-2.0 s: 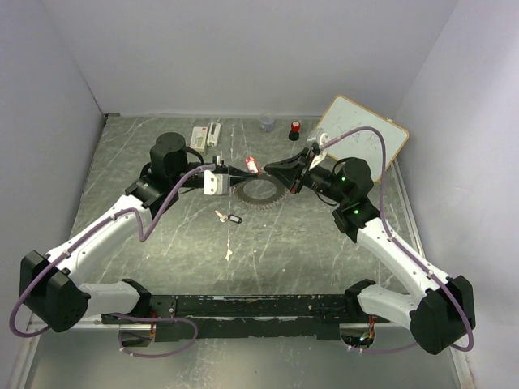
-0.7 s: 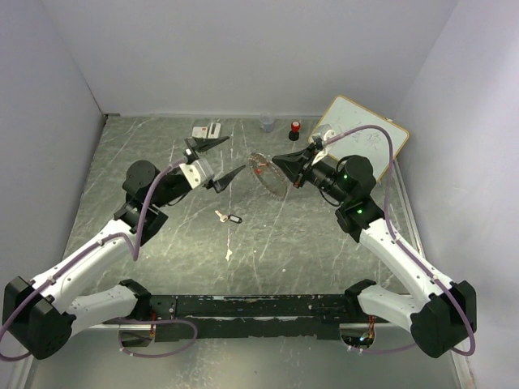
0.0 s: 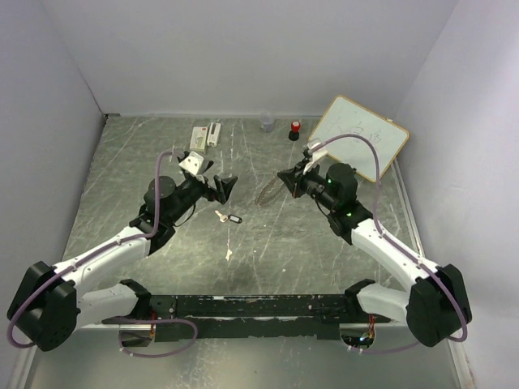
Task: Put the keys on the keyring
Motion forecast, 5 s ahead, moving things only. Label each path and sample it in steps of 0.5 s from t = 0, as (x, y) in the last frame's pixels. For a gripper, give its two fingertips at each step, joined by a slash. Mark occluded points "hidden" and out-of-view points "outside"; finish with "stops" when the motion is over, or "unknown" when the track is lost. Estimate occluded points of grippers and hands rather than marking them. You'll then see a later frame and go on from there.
large metal keyring disc: (270, 190) (266, 190) (265, 201) (269, 209) (272, 210) (275, 214) (279, 221) stops
key with red tag: (275, 177) (272, 184) (274, 201) (279, 214) (281, 214) (284, 217) (285, 225) stops
robot's left gripper: (213, 162)/(236, 176) (207, 164)/(231, 174) (205, 164)/(228, 173) stops
robot's right gripper: (278, 173)/(279, 172) (273, 175)/(274, 174) (277, 189)/(278, 189) (283, 213)/(283, 213) (284, 205)/(285, 205) (292, 217)/(293, 217) (287, 217)/(311, 211) (271, 199)/(285, 193) (269, 197)/(276, 194) (260, 207)/(265, 205) (258, 207)/(262, 205)

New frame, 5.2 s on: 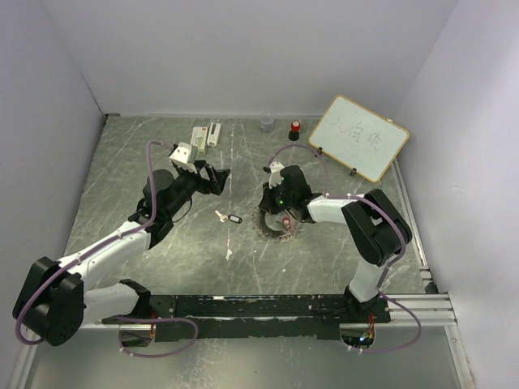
large metal keyring disc: (277, 222) (277, 221) (277, 221) (277, 220) (277, 220) (277, 220) (276, 220) (278, 218) (278, 213) (273, 205) (268, 195)
key with red tag: (285, 223) (285, 222) (285, 222) (286, 222) (287, 223) (287, 223) (287, 223) (286, 219) (282, 214) stops
robot's left gripper: (205, 161)/(228, 169) (204, 160)/(227, 168) (202, 159)/(225, 167) (201, 159)/(224, 167) (202, 160)/(225, 168) (198, 161)/(210, 160) (202, 166)/(208, 162) (200, 166)/(206, 163) (193, 162)/(204, 164) (199, 160)/(209, 166) (235, 150)/(243, 168)
robot's right gripper: (259, 205)/(260, 205) (262, 190)/(269, 186) (256, 204)/(265, 198) (251, 196)/(261, 194) (256, 208)/(265, 205) (256, 206)/(265, 205) (256, 206)/(264, 204) (262, 206)/(263, 206) (268, 194)/(269, 194) (273, 180)/(274, 179) (271, 171)/(272, 170)

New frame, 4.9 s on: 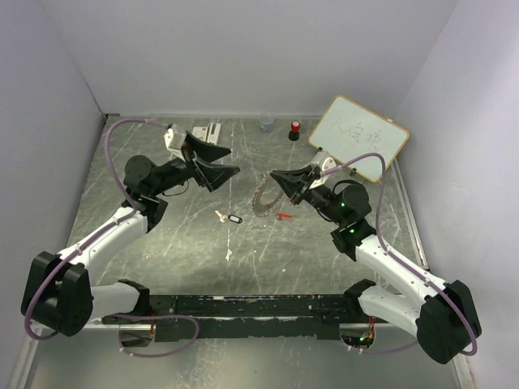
large metal keyring disc: (268, 194) (266, 196) (264, 190) (272, 192) (265, 190) (267, 191) (262, 197) (262, 196) (262, 194) (266, 188) (259, 180)
key with red tag: (283, 216) (266, 223) (244, 209) (275, 211) (251, 210) (263, 217) (263, 234) (260, 226) (273, 216) (276, 203) (249, 204)
robot's left gripper: (230, 151)/(239, 168) (255, 154)/(263, 173) (264, 157)/(270, 175) (270, 172)/(270, 172) (270, 171)/(270, 171) (268, 175)/(268, 175) (261, 177)/(261, 177) (260, 177)/(260, 177) (261, 177)/(261, 177) (262, 176)/(262, 176) (260, 155)/(260, 155)
robot's right gripper: (271, 172)/(272, 171) (271, 169)/(272, 168) (271, 170)/(271, 169) (271, 170)/(272, 169) (274, 168)/(275, 167) (285, 168)/(296, 158) (288, 172)/(299, 164) (281, 178)/(291, 169) (278, 181)/(287, 171) (269, 191)/(277, 177) (271, 182)/(283, 170)

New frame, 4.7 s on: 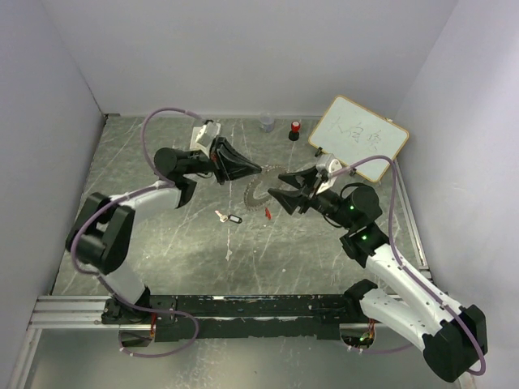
large metal keyring disc: (265, 187) (258, 176) (268, 177) (274, 171) (275, 178) (273, 185) (265, 194) (271, 182) (273, 174) (270, 172) (274, 176)
key with red tag: (268, 212) (243, 202) (260, 211) hidden hidden (290, 216) (286, 224) (292, 211) (280, 202) (272, 200) (282, 201)
robot's left gripper: (261, 171)/(261, 171) (263, 155)/(263, 155) (269, 160)/(269, 160) (274, 161)/(274, 161) (278, 162)/(278, 162) (259, 162)/(259, 162) (255, 170)/(255, 170) (264, 153)/(264, 153) (271, 165)/(271, 165) (269, 163)/(275, 173) (239, 142)/(258, 164)
robot's right gripper: (269, 188)/(278, 175) (271, 180)/(283, 169) (266, 177)/(279, 166) (266, 167)/(267, 166) (272, 168)/(274, 166) (288, 173)/(303, 161) (285, 175)/(301, 165) (274, 184)/(288, 172) (267, 180)/(282, 167) (270, 174)/(272, 172) (283, 177)/(285, 175)

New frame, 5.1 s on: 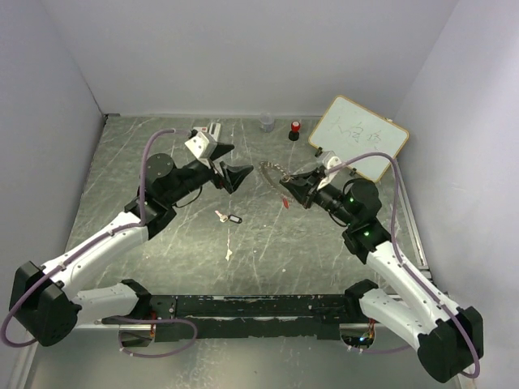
large metal keyring disc: (276, 177) (273, 181) (274, 185) (274, 189) (273, 193) (272, 194) (273, 195) (277, 192) (279, 184) (272, 191) (271, 199)
key with red tag: (285, 202) (273, 195) (275, 201) (277, 207) (278, 212) (277, 213) (278, 216) (277, 217) (274, 210) (259, 214) (256, 220)
robot's left gripper: (234, 146)/(252, 166) (227, 158)/(245, 179) (228, 161)/(245, 182) (219, 164)/(240, 179) (243, 173)/(253, 197) (253, 175)/(257, 198) (258, 180)/(259, 186) (259, 180)/(259, 180) (261, 168)/(261, 168) (261, 175)/(261, 175) (265, 182)/(265, 182)
robot's right gripper: (282, 178)/(283, 176) (282, 181)/(283, 179) (282, 181)/(284, 179) (285, 189)/(287, 186) (282, 195)/(283, 192) (280, 197)/(282, 194) (281, 196)/(282, 194) (280, 193)/(285, 185) (276, 188)/(289, 167) (277, 183)/(291, 161) (266, 189)/(276, 170)

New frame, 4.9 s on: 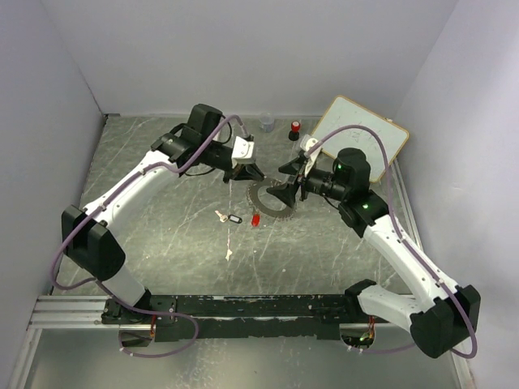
large metal keyring disc: (271, 199) (272, 206) (272, 201) (276, 203) (281, 199) (281, 195) (285, 193) (289, 196) stops
key with red tag: (255, 219) (257, 225) (259, 216) (263, 220) (264, 209) (264, 204) (271, 202) (274, 204) stops
robot's left gripper: (264, 179)/(264, 179) (266, 186)/(266, 186) (266, 186)/(266, 186) (256, 150)/(260, 179) (242, 153)/(253, 179) (246, 159)/(255, 180) (235, 180)/(245, 187) (226, 213)/(236, 218) (222, 218)/(230, 223) (223, 217)/(230, 221) (227, 214)/(232, 217)
robot's right gripper: (267, 189)/(278, 169) (263, 189)/(268, 180) (265, 187)/(265, 185) (269, 188)/(270, 186) (275, 185)/(276, 183) (276, 182)/(277, 179) (281, 178)/(283, 176) (288, 180)/(290, 178) stops

